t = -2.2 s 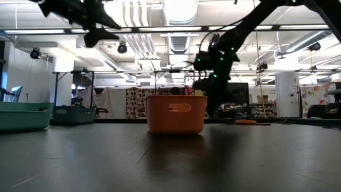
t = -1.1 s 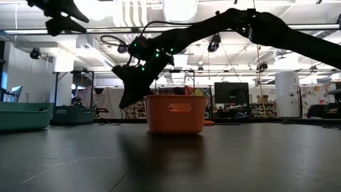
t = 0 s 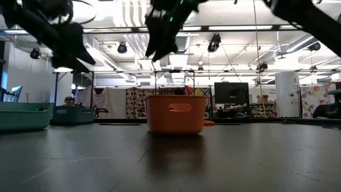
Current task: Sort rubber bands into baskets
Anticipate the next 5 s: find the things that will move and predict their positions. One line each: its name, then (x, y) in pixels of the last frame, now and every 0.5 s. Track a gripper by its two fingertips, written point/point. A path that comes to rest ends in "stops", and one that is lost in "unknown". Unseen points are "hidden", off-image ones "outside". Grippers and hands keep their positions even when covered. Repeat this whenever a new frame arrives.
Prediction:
black rubber band: (120, 124) (120, 124) (121, 124) (123, 124) (112, 115) (103, 107) hidden hidden hidden hidden hidden
left gripper: (90, 72)/(95, 63) (105, 97)/(110, 93) (116, 111)/(120, 109) (127, 124)/(130, 124) (112, 112)/(114, 112) (98, 103)/(100, 103) (89, 109)/(91, 109) (83, 113)/(88, 113) (83, 103)/(95, 104) (93, 76)/(108, 73) (117, 45)/(129, 33)
right gripper: (146, 57)/(153, 62) (150, 29)/(156, 37) (158, 22)/(163, 30) (166, 14)/(170, 23) (182, 6)/(186, 14) (195, 0)/(198, 7) outside outside outside (228, 35)/(231, 37) (230, 67)/(236, 73)

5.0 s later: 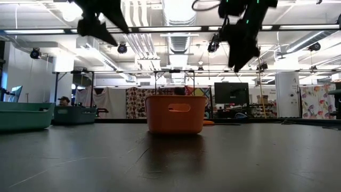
black rubber band: (226, 124) (226, 124) (226, 124) (226, 124) (244, 123) (254, 104) (201, 102) hidden (148, 124) stops
orange rubber band: (205, 123) (205, 123) (205, 123) (205, 123) (225, 123) (230, 121) (233, 124) stops
left gripper: (117, 45)/(129, 33) (113, 59)/(125, 48) (109, 73)/(122, 63) (106, 86)/(118, 78) (120, 88)/(127, 82) (127, 73)/(134, 66) (123, 49)/(127, 37) (120, 53)/(125, 40) (124, 63)/(129, 49) (130, 94)/(135, 85) (137, 118)/(142, 112)
right gripper: (230, 67)/(236, 73) (225, 86)/(231, 90) (221, 105)/(225, 107) (217, 124)/(220, 125) (238, 122)/(241, 123) (240, 98)/(242, 98) (187, 96)/(188, 97) (164, 108)/(166, 109) (156, 108)/(158, 109) (161, 77)/(165, 81) (168, 59)/(173, 64)

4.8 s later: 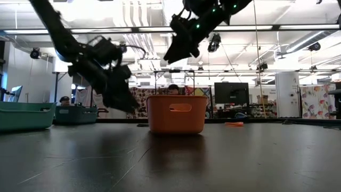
black rubber band: (146, 125) (146, 125) (146, 125) (133, 117) (107, 96) (86, 100) hidden hidden hidden hidden hidden
left gripper: (134, 113)/(139, 107) (143, 124)/(147, 121) (144, 126)/(147, 125) (130, 116)/(133, 115) (105, 91)/(107, 90) (83, 97)/(85, 97) (81, 110)/(85, 111) (72, 95)/(78, 100) (124, 59)/(132, 55) (108, 46)/(112, 39) (114, 48)/(121, 35)
right gripper: (164, 59)/(169, 64) (174, 60)/(179, 64) (180, 53)/(185, 55) (195, 34)/(198, 36) (207, 30)/(210, 33) (207, 24)/(210, 27) (215, 16)/(217, 20) (223, 52)/(226, 55) (217, 50)/(222, 53) (228, 78)/(237, 77) (261, 109)/(271, 108)

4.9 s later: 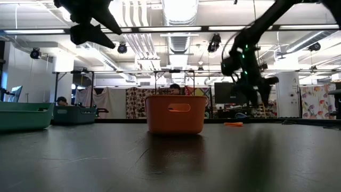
black rubber band: (289, 122) (289, 122) (289, 122) (289, 122) (268, 120) (217, 119) (150, 117) (140, 123) (143, 124) (149, 124) (149, 124)
left gripper: (115, 47)/(121, 34) (114, 52)/(122, 38) (116, 53)/(125, 40) (117, 58)/(127, 45) (107, 39)/(116, 28) (93, 31)/(101, 20) (82, 55)/(89, 48) (79, 79)/(84, 74) (93, 83)/(97, 74) (124, 94)/(127, 87) (136, 107)/(139, 102)
right gripper: (255, 107)/(266, 106) (286, 117)/(289, 117) (289, 124)/(294, 123) (291, 124)/(294, 123) (263, 118)/(265, 117) (205, 110)/(207, 110) (143, 106)/(145, 107) (148, 121)/(150, 121) (154, 119)/(159, 120) (157, 108)/(172, 109) (169, 72)/(182, 75)

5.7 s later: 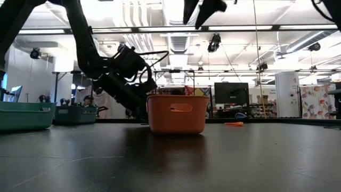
black rubber band: (149, 124) (141, 117) (108, 95) (85, 90) (85, 104) hidden hidden hidden hidden hidden hidden
left gripper: (152, 123)/(155, 121) (138, 113)/(140, 112) (104, 87)/(106, 87) (84, 82)/(86, 82) (80, 100)/(82, 100) (75, 108)/(84, 108) (85, 100)/(93, 100) (110, 75)/(116, 72) (125, 64)/(131, 57) (133, 57)/(139, 46) (141, 50)/(146, 37)
right gripper: (185, 24)/(197, 29) (198, 4)/(209, 9) (202, 3)/(212, 8) outside outside outside outside (227, 25)/(230, 26) outside outside outside

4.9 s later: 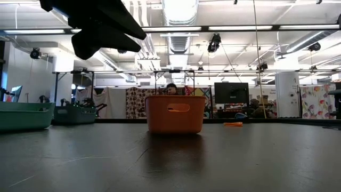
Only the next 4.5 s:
orange rubber band: hidden hidden hidden hidden (301, 117) (245, 109) (238, 118) (246, 125) stops
left gripper: (141, 50)/(146, 37) (141, 50)/(146, 37) (141, 50)/(146, 36) (136, 43)/(141, 30) (119, 29)/(122, 16) (111, 31)/(113, 17) (108, 34)/(110, 19) (101, 37)/(102, 25) (97, 37)/(99, 25) (101, 36)/(104, 26)
right gripper: outside outside outside outside (283, 102)/(289, 102) (237, 101)/(240, 101) (240, 115)/(243, 115) (249, 101)/(255, 103) (247, 88)/(254, 93) (245, 104)/(251, 108)

